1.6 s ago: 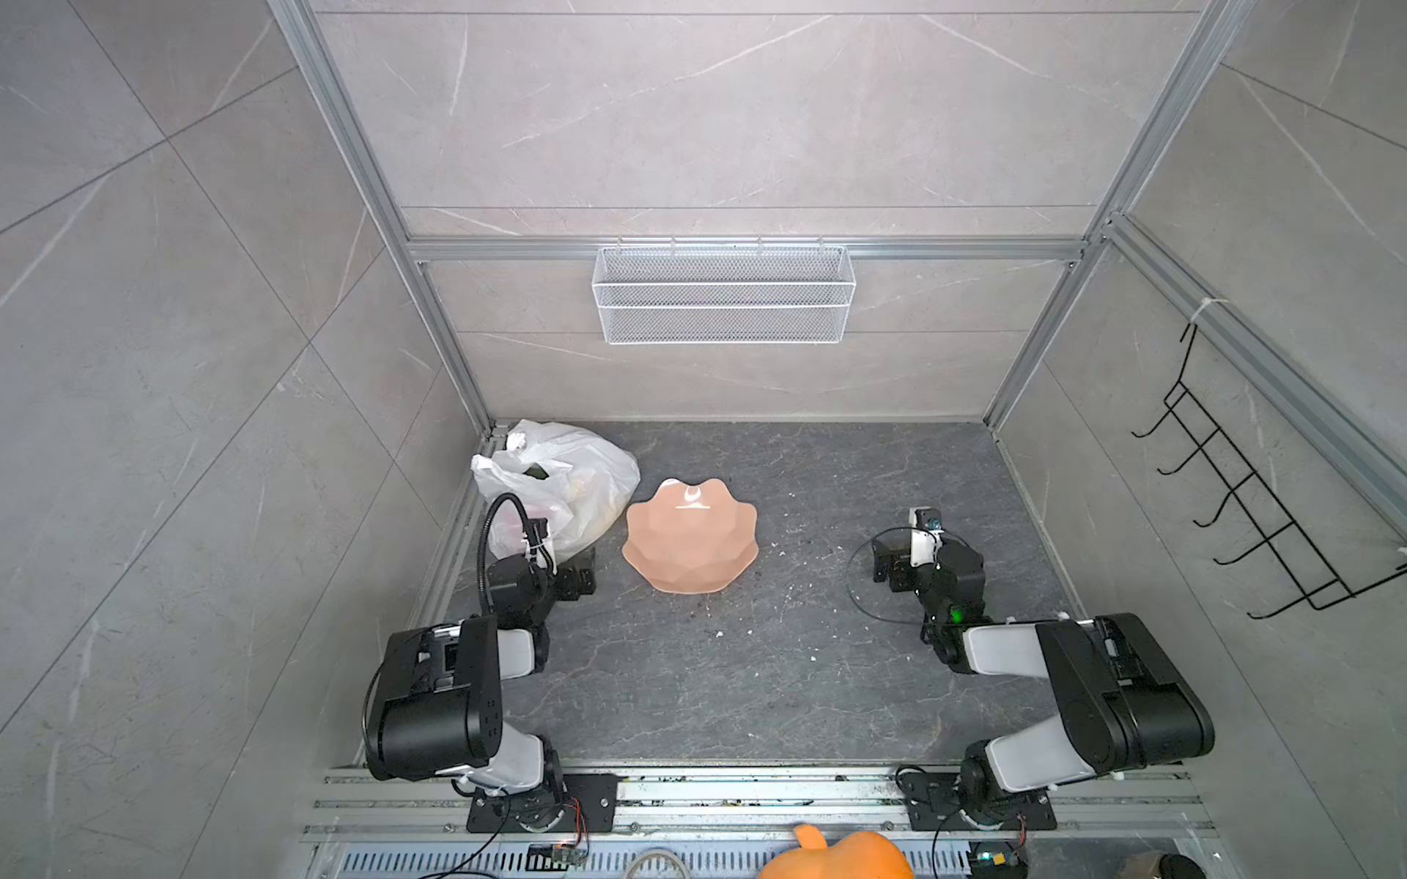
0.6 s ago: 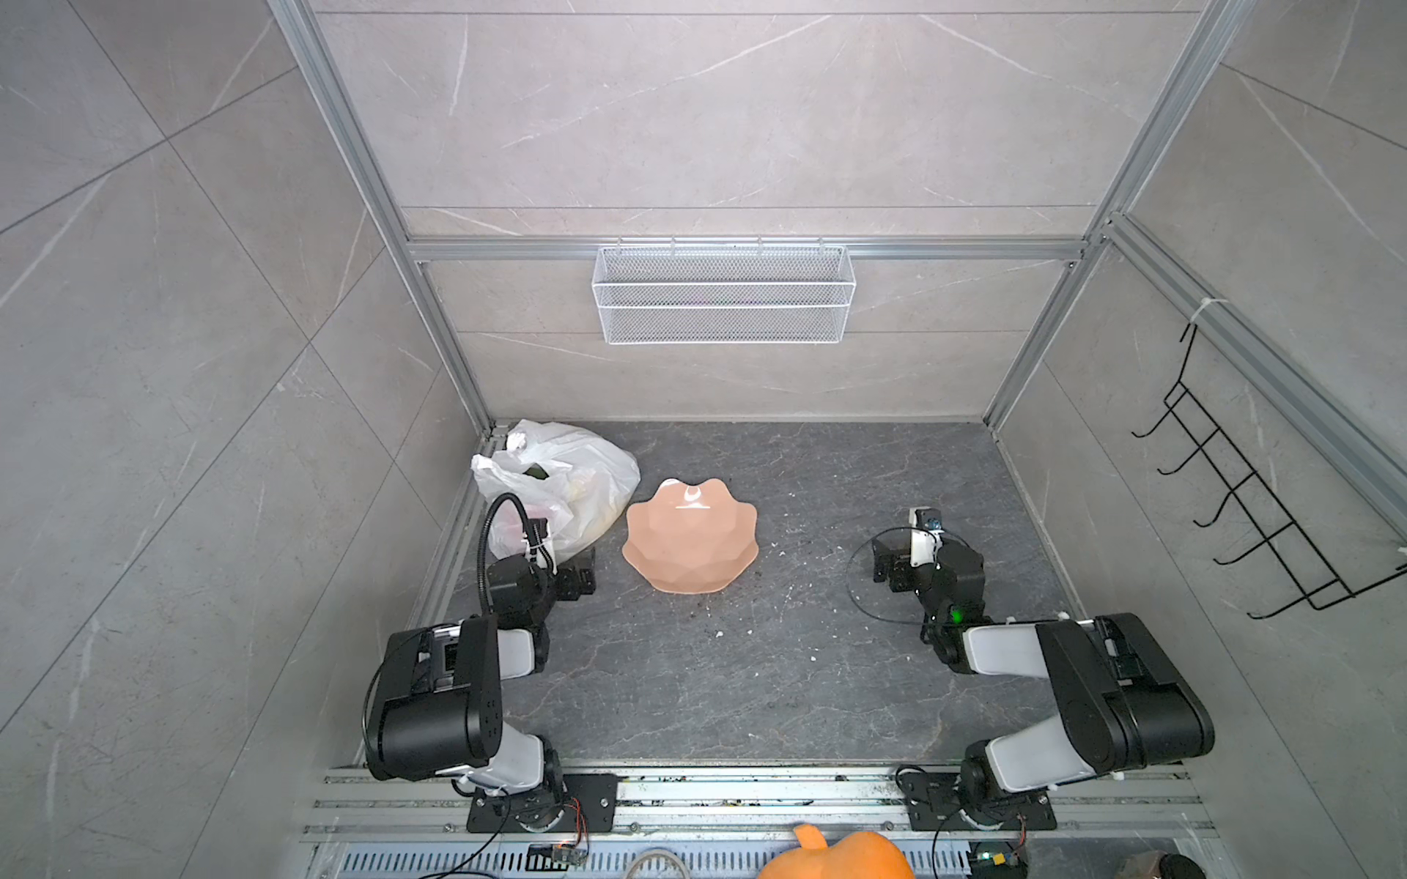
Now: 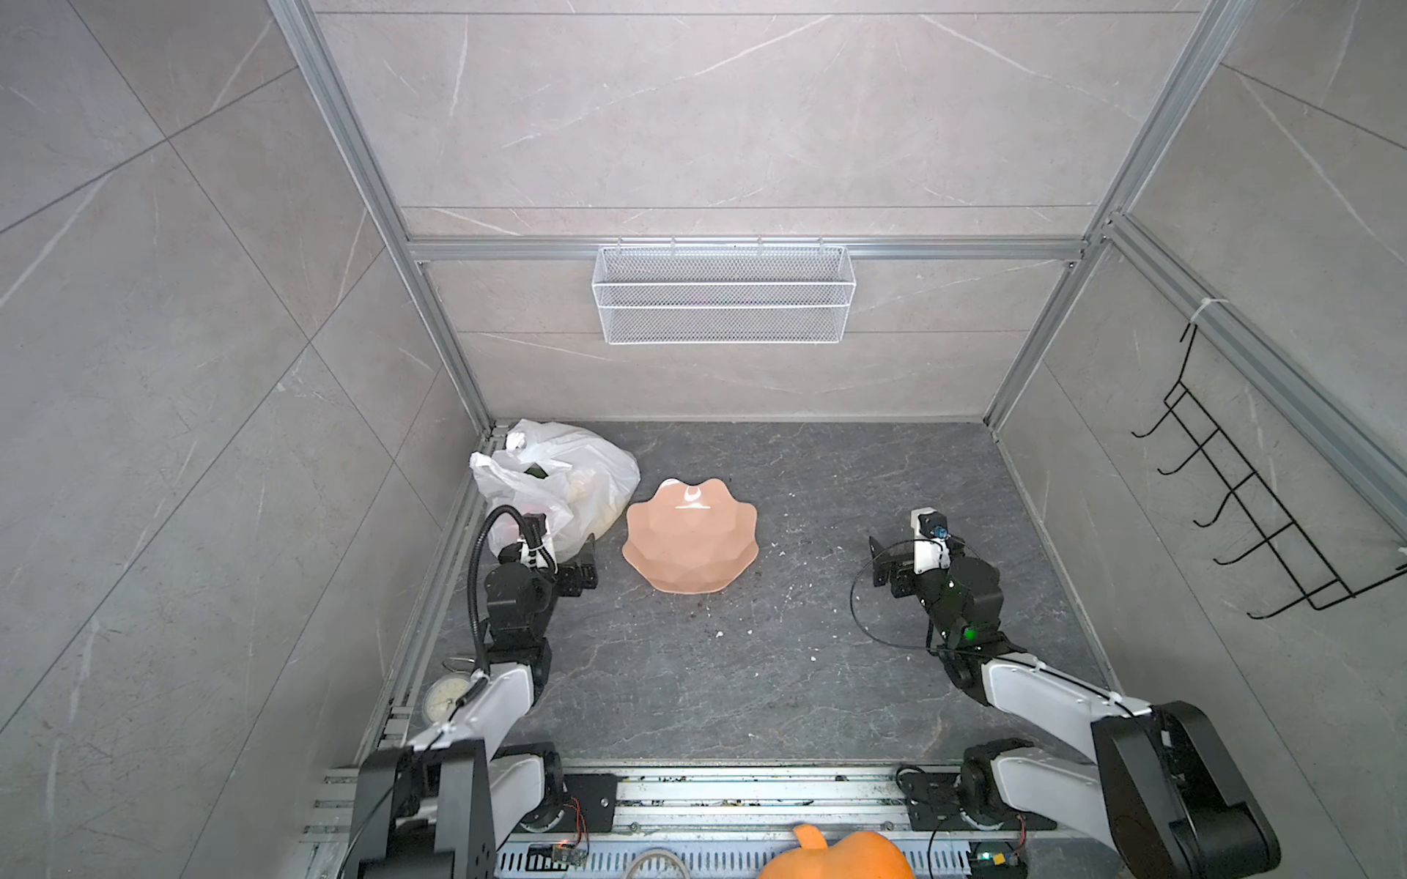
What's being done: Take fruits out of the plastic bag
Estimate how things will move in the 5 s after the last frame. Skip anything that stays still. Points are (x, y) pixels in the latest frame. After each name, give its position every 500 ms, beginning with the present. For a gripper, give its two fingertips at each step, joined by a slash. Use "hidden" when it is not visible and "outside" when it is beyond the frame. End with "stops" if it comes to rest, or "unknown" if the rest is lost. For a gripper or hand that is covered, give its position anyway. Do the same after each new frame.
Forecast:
white plastic bag: (558, 494) (558, 494) (558, 494) (558, 494) (558, 494) (563, 500) (569, 508) (569, 505) (569, 512) (574, 527) (574, 527)
red dragon fruit: hidden hidden hidden (528, 523) (528, 523) hidden hidden hidden hidden (565, 569) (565, 569)
robot's left gripper: (538, 532)/(593, 535) (526, 533)/(575, 510) (454, 491)/(509, 450) (453, 487)/(492, 454) (495, 488)/(498, 486) (551, 522)/(552, 522) (573, 569)/(573, 569) (576, 572)/(576, 572) (528, 552)/(557, 532) (481, 482)/(528, 456) (516, 534)/(559, 513)
robot's right gripper: (871, 539)/(924, 528) (881, 503)/(930, 497) (886, 517)/(929, 525) (860, 527)/(901, 532) (750, 521)/(796, 508) (598, 534)/(643, 506) (573, 525)/(613, 510) (597, 527)/(600, 526) (626, 524)/(627, 523) (638, 552)/(639, 551) (634, 540)/(635, 540)

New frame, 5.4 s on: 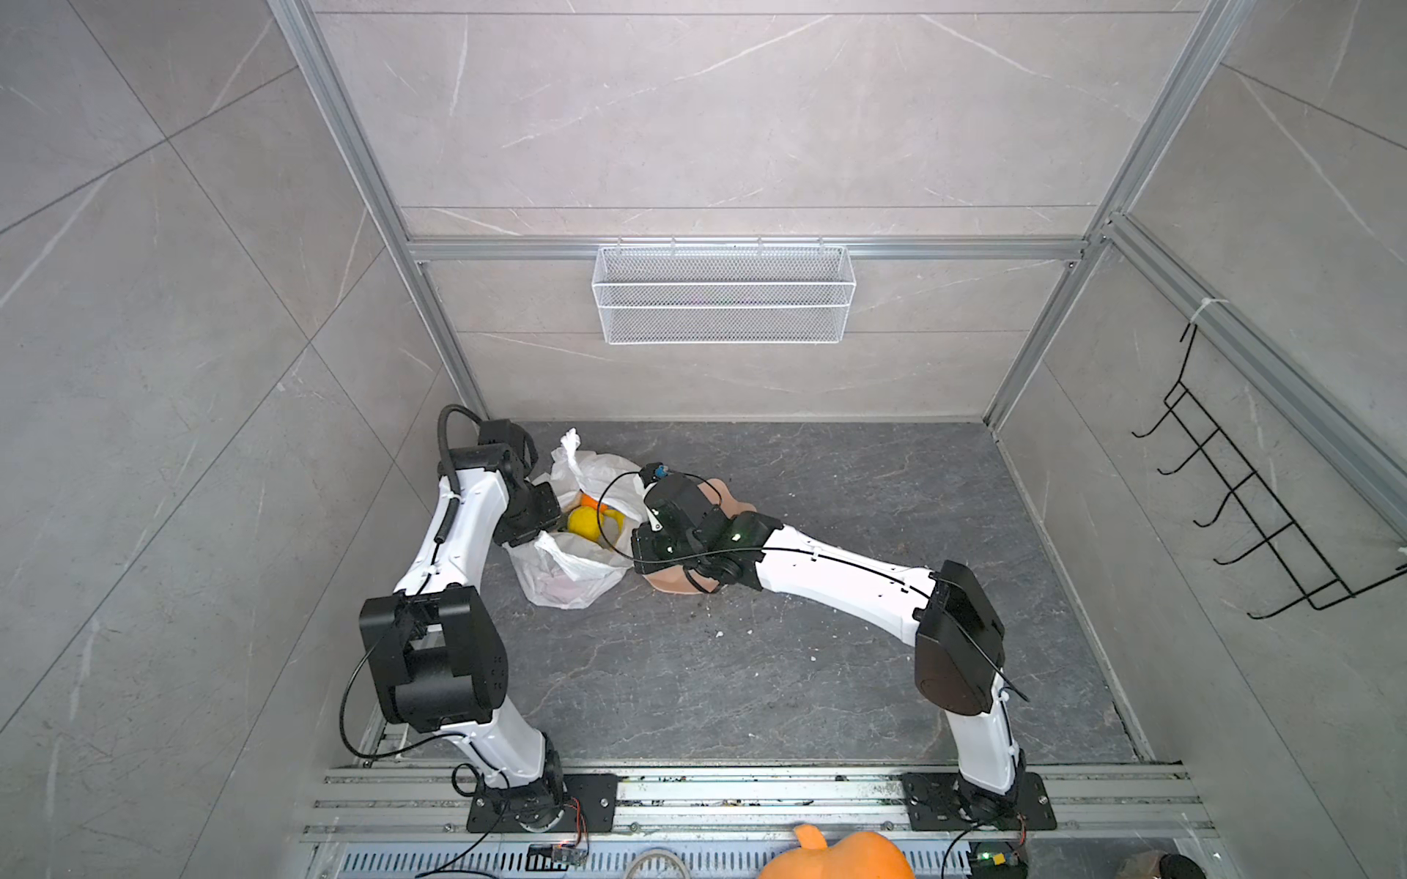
white plastic bag: (574, 527) (589, 523) (589, 523) (589, 532) (589, 541) (591, 560) (598, 576) (602, 589) stops
red dragon fruit: (565, 569) (569, 571) (569, 571) hidden hidden (576, 587) (585, 593) (594, 600) (589, 598) (584, 600) (577, 599)
round yellow fruit: (587, 523) (598, 527) (598, 530) (599, 537) (600, 545) (583, 554) (589, 554) hidden hidden hidden hidden
small orange fruit: (587, 505) (600, 503) (598, 505) hidden hidden (574, 541) hidden hidden hidden hidden hidden
robot's left gripper: (536, 532)/(553, 524) (541, 525)/(541, 525) (550, 532)/(550, 532) (551, 534)/(552, 534) (559, 549)/(559, 549) (550, 565)/(550, 565) (546, 599)/(546, 599) (545, 628)/(545, 628) stops
robot's right gripper: (634, 541)/(634, 540) (644, 562)/(656, 558) (646, 527)/(667, 519) (594, 535)/(612, 526) (571, 525)/(589, 516) (584, 587)/(606, 570) (601, 632)/(625, 610) (620, 651)/(648, 627) (595, 606)/(629, 582) (575, 615)/(609, 586) (572, 613)/(606, 584)

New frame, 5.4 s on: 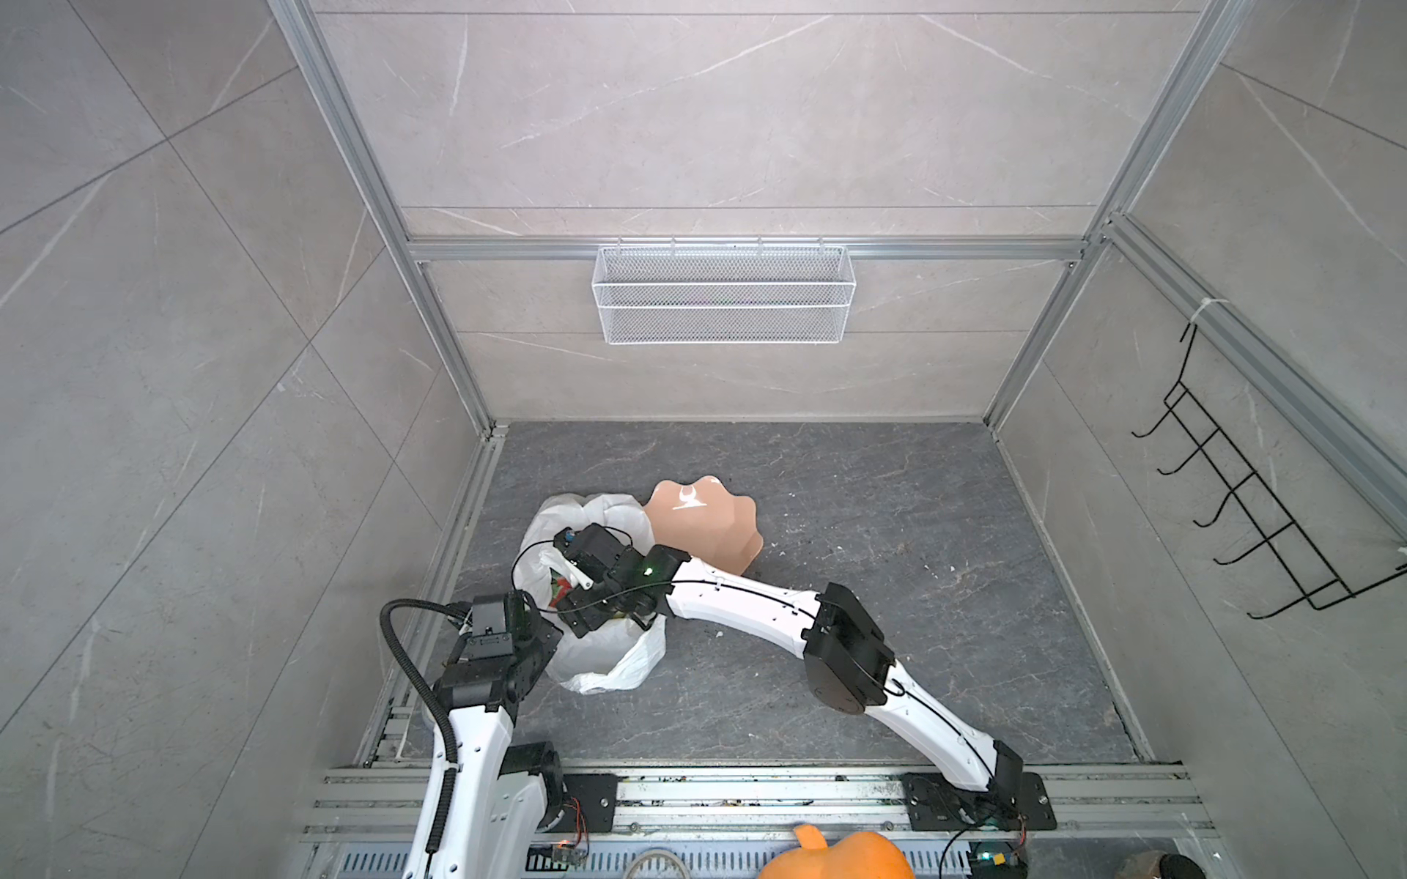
red dragon fruit: (572, 598) (565, 605) (562, 609) (574, 602) (593, 593) (609, 586) (613, 601) (616, 607) (626, 608) stops
robot's right gripper: (562, 618)/(598, 587) (544, 632)/(583, 597) (546, 637)/(582, 605) (581, 633)/(618, 598) (593, 619)/(631, 583) (606, 605)/(646, 574) (597, 617)/(636, 586) (607, 625)/(648, 595) (595, 608)/(640, 581) stops

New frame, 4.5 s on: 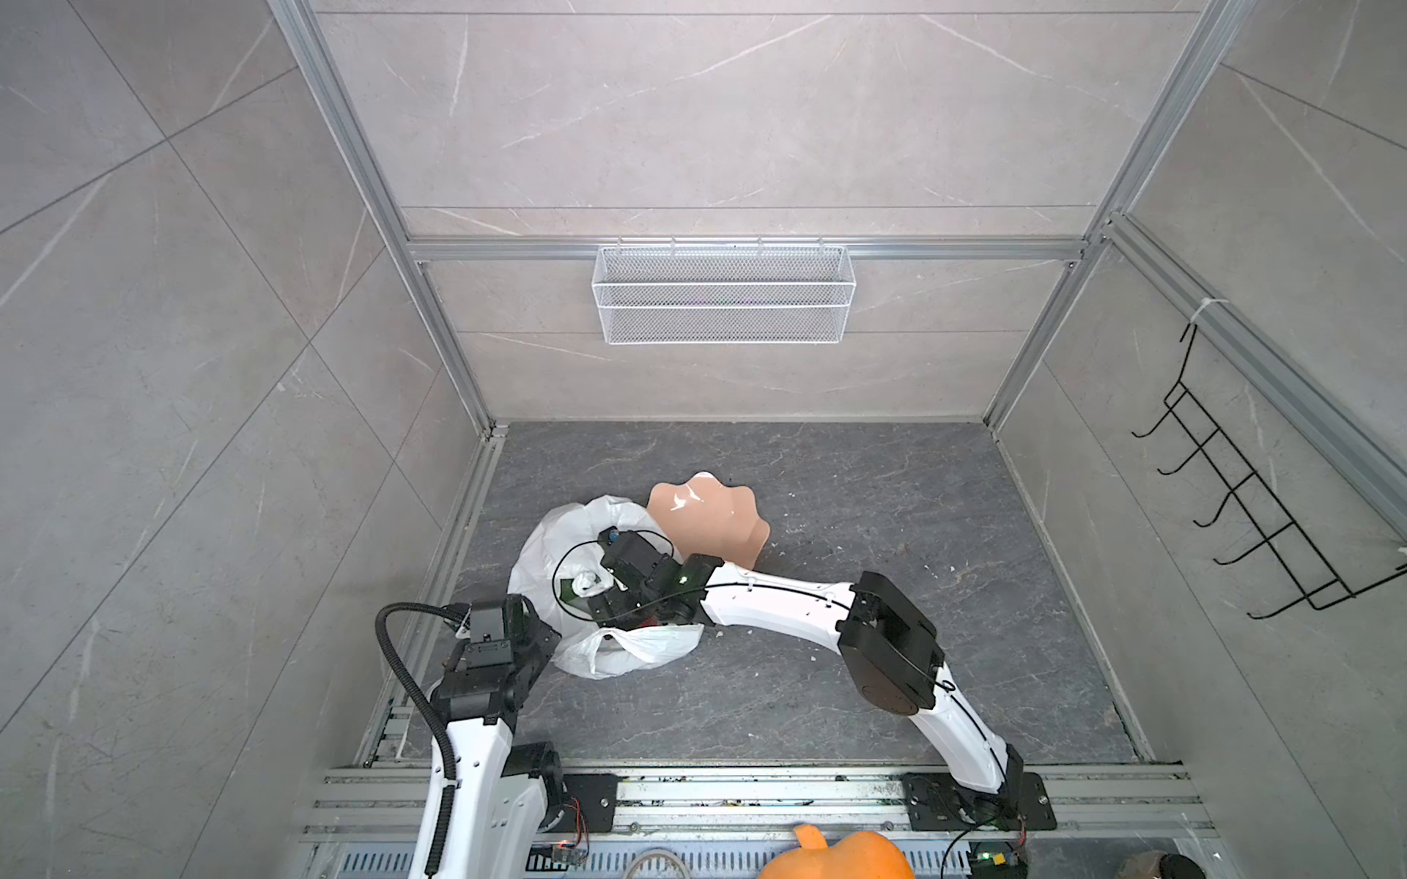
white plastic bag: (600, 587) (598, 589) (600, 587) (605, 587) (605, 593) (611, 595) (621, 609) (628, 619) stops
red dragon fruit: (627, 613) (628, 615) (622, 600) hidden hidden hidden hidden hidden hidden hidden (655, 646)
robot's left gripper: (538, 637)/(539, 637) (538, 638)/(538, 638) (539, 640)/(539, 639) (546, 639)/(546, 638) (549, 649)/(549, 649) (550, 650)/(552, 647) (560, 665)/(582, 631) (591, 668)/(605, 652) (610, 680)/(613, 677) stops
robot's right gripper: (595, 615)/(639, 587) (594, 615)/(635, 587) (605, 587)/(645, 562) (601, 615)/(643, 586) (597, 617)/(640, 589) (602, 619)/(647, 594) (612, 639)/(657, 608) (620, 643)/(666, 611) (617, 623)/(664, 593) (630, 654)/(674, 619) (618, 656)/(663, 621)

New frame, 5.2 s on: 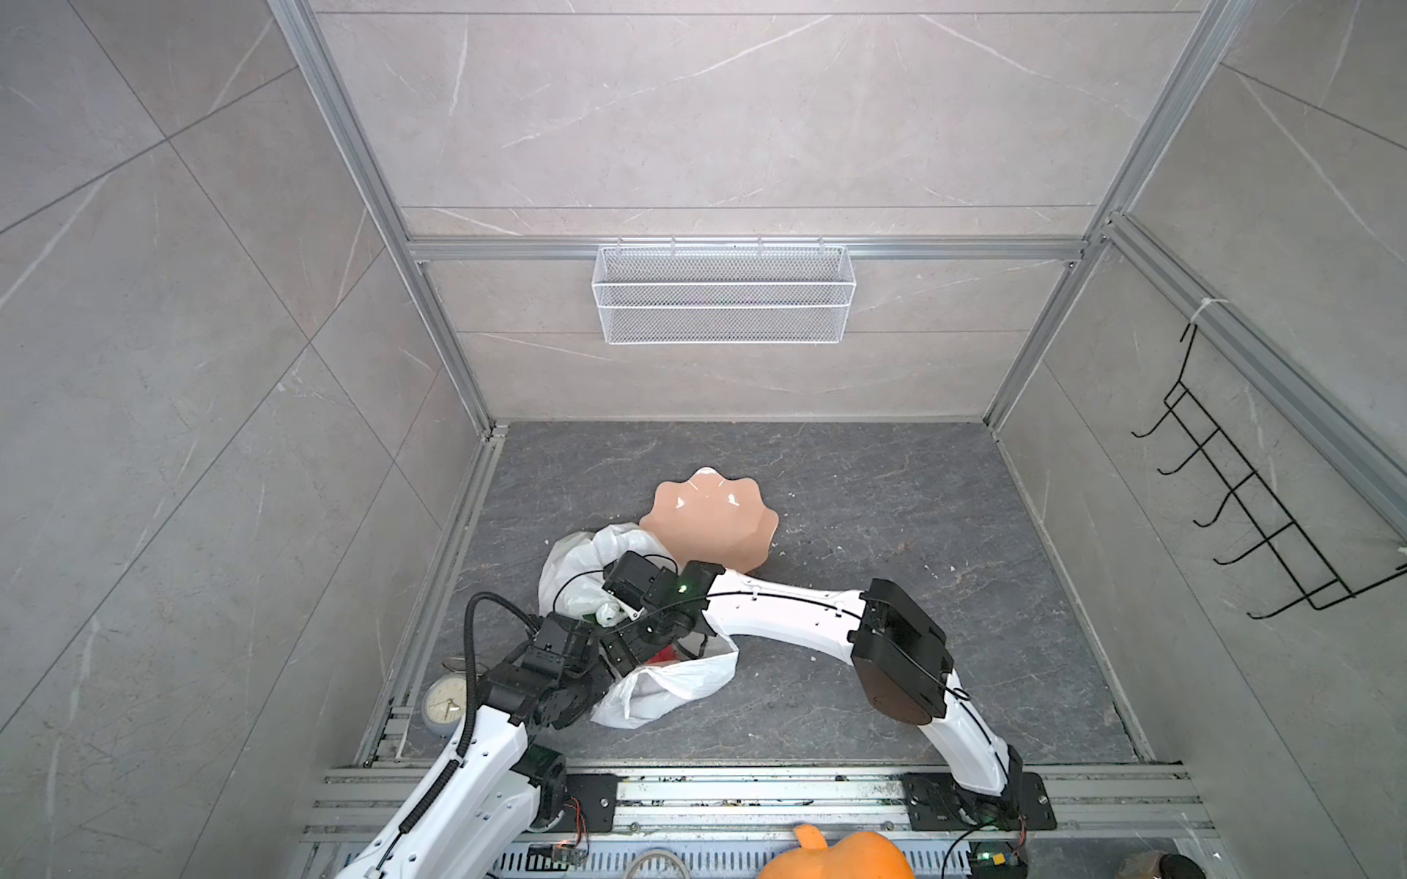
robot's right gripper: (613, 661)/(657, 627) (608, 657)/(650, 627) (629, 654)/(670, 624) (632, 614)/(666, 589) (626, 655)/(666, 620) (607, 664)/(648, 630) (605, 669)/(647, 636) (598, 669)/(638, 639) (613, 642)/(643, 620) (615, 659)/(648, 632) (596, 666)/(618, 642)

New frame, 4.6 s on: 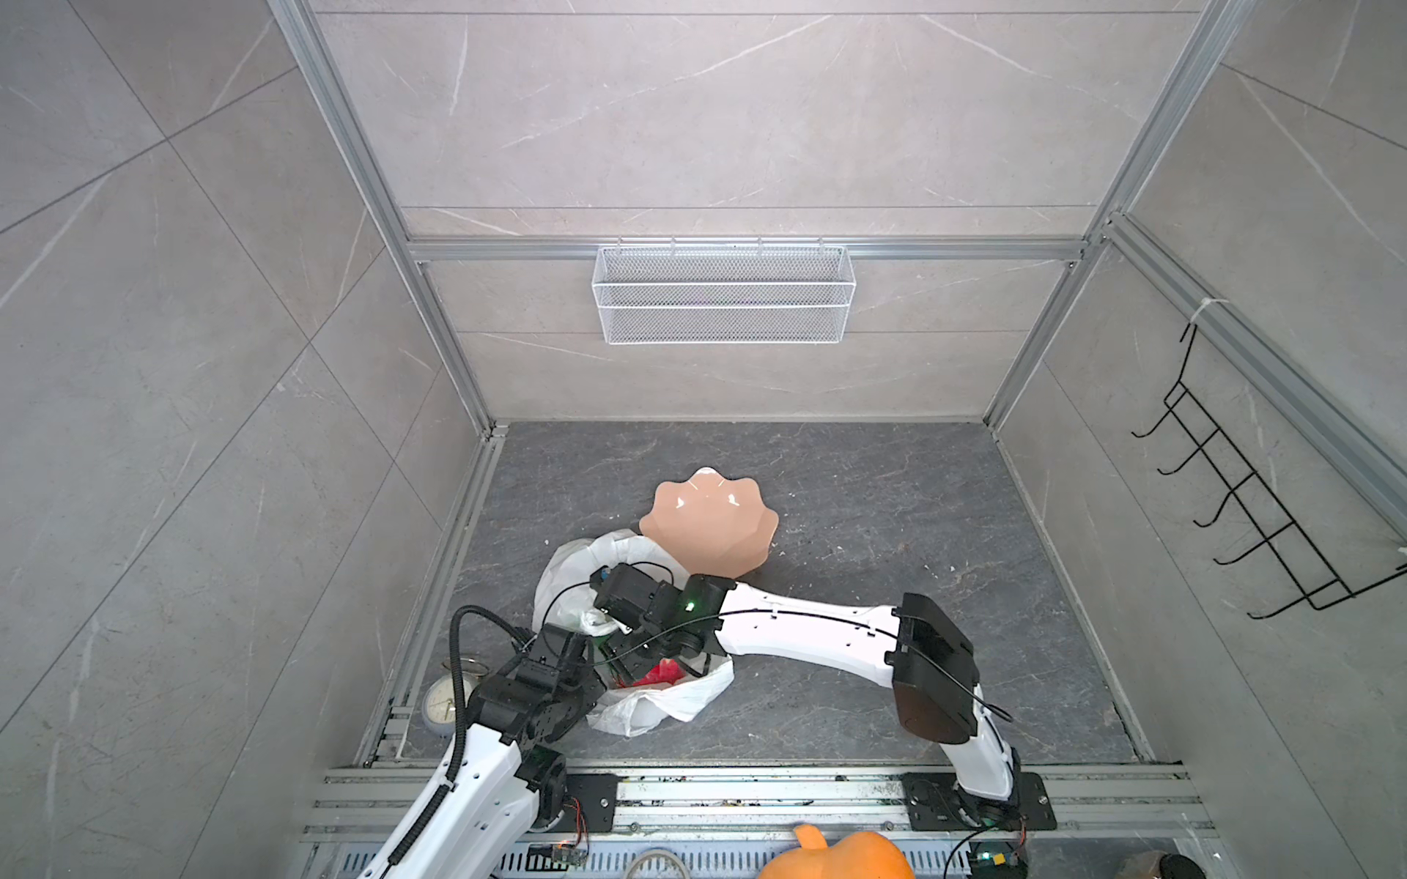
red dragon fruit: (651, 668) (651, 668) (657, 667) (671, 665) (680, 661) (688, 655) (682, 641) (694, 579) (713, 524) stops
robot's left gripper: (590, 689)/(591, 688) (589, 688)/(589, 687) (588, 687)/(588, 686) (587, 688)/(588, 688) (588, 689)/(588, 688) (577, 648)/(605, 626) (558, 623)/(598, 601) (567, 629)/(606, 609) stops
robot's right gripper: (610, 663)/(640, 635) (599, 665)/(621, 641) (610, 648)/(612, 645) (639, 642)/(640, 641) (639, 623)/(640, 622) (650, 628)/(652, 627) (659, 604)/(660, 603) (668, 559)/(669, 558) (705, 462)/(706, 461) (690, 480)/(691, 479) (684, 470)/(686, 469)

